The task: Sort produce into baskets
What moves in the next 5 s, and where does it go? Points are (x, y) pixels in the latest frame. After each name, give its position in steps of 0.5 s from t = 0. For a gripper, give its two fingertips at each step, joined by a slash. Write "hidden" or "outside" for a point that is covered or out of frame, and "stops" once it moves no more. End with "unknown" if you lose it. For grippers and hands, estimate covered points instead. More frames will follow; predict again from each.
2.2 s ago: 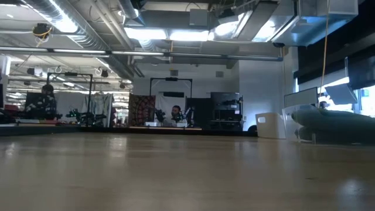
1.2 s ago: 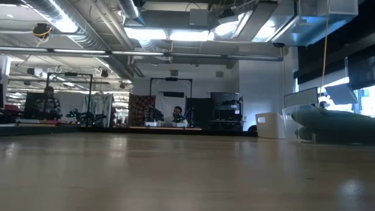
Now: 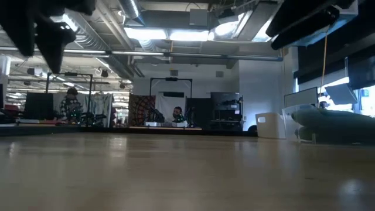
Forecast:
green lime: hidden hidden hidden hidden hidden hidden (36, 101) (79, 73) (124, 42) hidden hidden
robot's left gripper: (55, 72)/(28, 57) (23, 83)/outside outside outside outside outside (21, 104)/(4, 105) (81, 76)/(72, 69) (124, 47)/(115, 35) outside outside
robot's right gripper: (270, 32)/(274, 47) (263, 36)/(269, 49) (259, 35)/(267, 46) (259, 35)/(267, 46) (260, 35)/(267, 46) (263, 38)/(269, 49) (260, 31)/(265, 46) (229, 20)/(237, 38) (193, 14)/(205, 40) (178, 6)/(189, 30) outside/(179, 8)

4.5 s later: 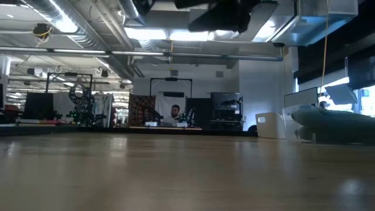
green lime: hidden hidden (199, 0) (197, 1) (194, 2) (236, 16) hidden hidden (275, 90) (276, 103) (277, 110)
robot's left gripper: outside outside outside outside (161, 6)/outside (155, 19)/outside stops
robot's right gripper: (178, 6)/(189, 30) outside/(179, 8) outside/(177, 1) outside/(177, 1) outside/(180, 5) (224, 21)/(229, 22) (268, 51)/(274, 48) (270, 72)/(277, 69) (269, 96)/(276, 94) (269, 107)/(277, 107) (271, 115)/(279, 114)

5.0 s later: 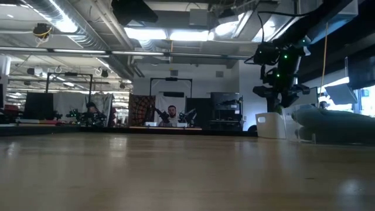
robot's left gripper: (155, 20)/outside (155, 20)/outside (155, 20)/outside (123, 18)/outside outside outside outside outside outside outside (65, 34)/(51, 26)
robot's right gripper: (271, 115)/(279, 114) (271, 118)/(280, 117) (262, 110)/(274, 111) (239, 56)/(246, 64) (240, 53)/(244, 62) (237, 55)/(240, 63) (235, 62)/(239, 68) (235, 61)/(238, 68) (235, 61)/(238, 68) (233, 57)/(238, 70) (213, 51)/(218, 69)

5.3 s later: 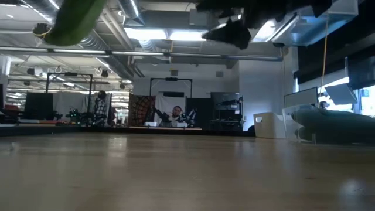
small green cucumber: (79, 13) (118, 9) (156, 6) (180, 3) (184, 4) (216, 19) (261, 45) (299, 72) (316, 92) (322, 107) (321, 115)
robot's left gripper: (103, 5)/outside outside outside outside outside (134, 15)/outside (128, 31)/(118, 17) (130, 31)/(122, 19) stops
robot's right gripper: (197, 11)/(201, 39) outside/(188, 19) outside/(178, 6) outside outside (210, 18)/(211, 24) (262, 46)/(262, 47) (302, 78)/(303, 76) (314, 90)/(316, 87) (324, 114)/(325, 111) (327, 116)/(328, 110)

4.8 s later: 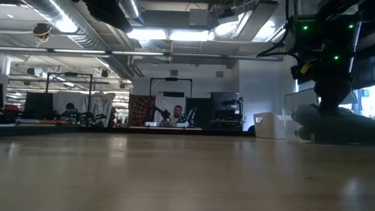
robot's left gripper: (130, 31)/(122, 19) (130, 32)/(122, 21) (105, 41)/(88, 21) (31, 43)/outside outside outside outside outside outside outside outside
robot's right gripper: (325, 117)/(326, 113) (307, 90)/(311, 89) (237, 35)/(239, 49) (218, 60)/(221, 71) (209, 72)/(211, 84) stops

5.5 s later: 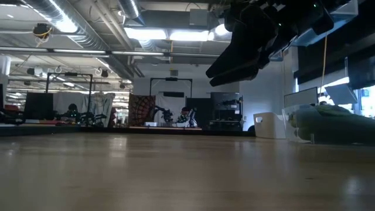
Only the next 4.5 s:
red strawberry: hidden hidden (19, 26) (87, 9) (127, 2) hidden hidden hidden hidden hidden
robot's left gripper: outside outside (38, 40)/outside (108, 15)/outside (139, 8)/outside (161, 3)/outside outside outside outside (138, 3)/outside
robot's right gripper: (208, 74)/(211, 84) (199, 52)/(201, 68) outside/(186, 17) outside outside outside outside outside outside outside

